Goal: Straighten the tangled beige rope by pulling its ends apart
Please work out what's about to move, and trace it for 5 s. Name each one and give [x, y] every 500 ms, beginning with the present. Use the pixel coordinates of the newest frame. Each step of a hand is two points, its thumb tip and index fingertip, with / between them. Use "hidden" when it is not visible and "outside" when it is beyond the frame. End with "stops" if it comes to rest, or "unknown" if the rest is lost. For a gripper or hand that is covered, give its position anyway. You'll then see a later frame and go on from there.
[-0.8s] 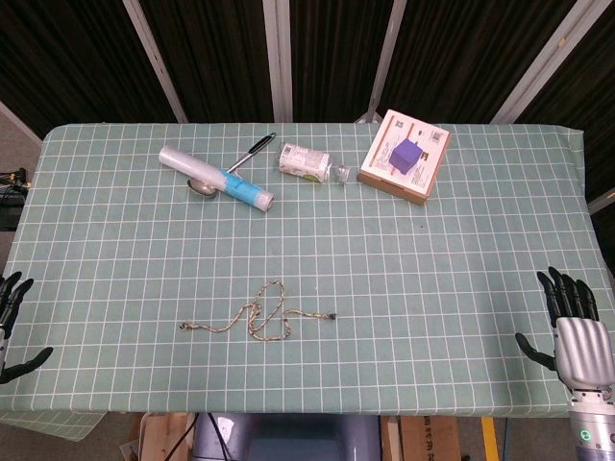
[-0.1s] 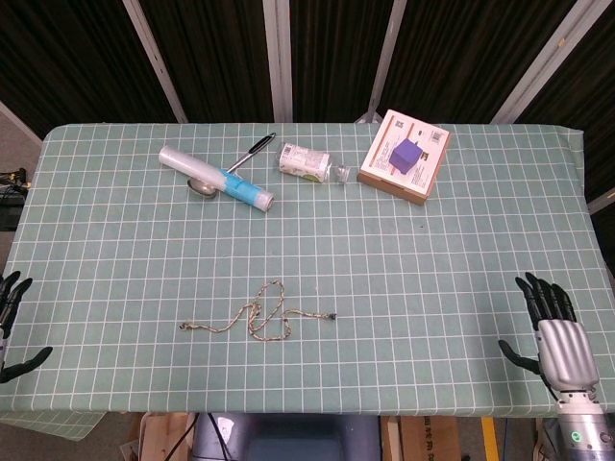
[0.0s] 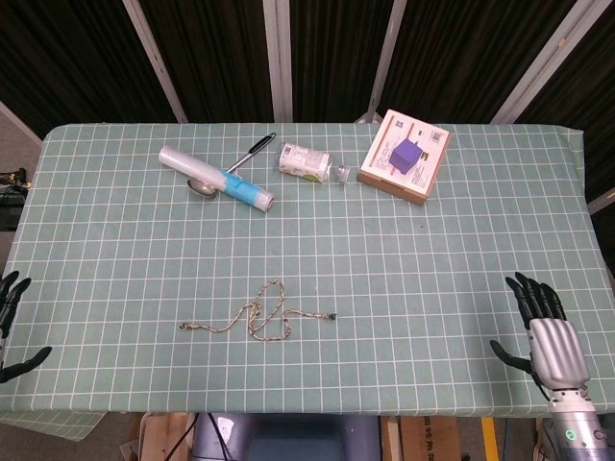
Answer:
left robot hand: [51, 348]/[31, 279] [51, 346]/[30, 278] [52, 345]/[31, 276] [54, 344]/[33, 275] [55, 344]/[35, 275] [57, 344]/[36, 275] [57, 345]/[38, 275] [86, 341]/[80, 274] [167, 318]/[172, 297] [198, 324]/[200, 313] [201, 326]/[203, 320]
right robot hand: [491, 341]/[506, 278] [425, 329]/[424, 295] [363, 320]/[362, 301] [343, 322]/[343, 309] [326, 324]/[327, 315] [323, 321]/[323, 315] [323, 320]/[324, 316] [333, 318]/[335, 313] [336, 319]/[337, 315] [344, 316]/[344, 312] [347, 315]/[348, 311]

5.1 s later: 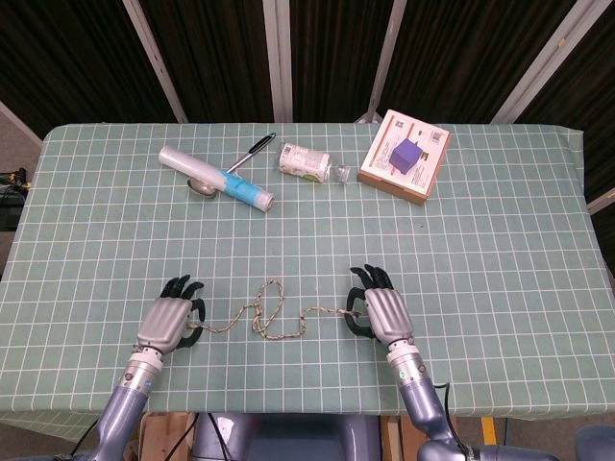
beige braided rope: [269, 314] [271, 314] [272, 313] [272, 309] [271, 296] [274, 292] [280, 291] [286, 296] [298, 296] [307, 299] [316, 301]
left robot hand: [201, 327]/[202, 321] [206, 329]/[208, 325] [207, 328]/[208, 325] [196, 320]/[197, 316] [158, 296]/[159, 293] [111, 295]/[112, 292] [95, 298]/[96, 294] [102, 297]/[103, 293] [123, 294]/[124, 291] [136, 297]/[137, 294] [143, 305]/[144, 291]
right robot hand: [347, 315]/[349, 311] [349, 313]/[351, 309] [351, 313]/[352, 309] [361, 306]/[363, 302] [403, 287]/[405, 284] [452, 281]/[454, 278] [478, 287]/[481, 283] [482, 289]/[485, 286] [485, 291]/[488, 288] [488, 295]/[491, 291] [493, 296]/[496, 283]

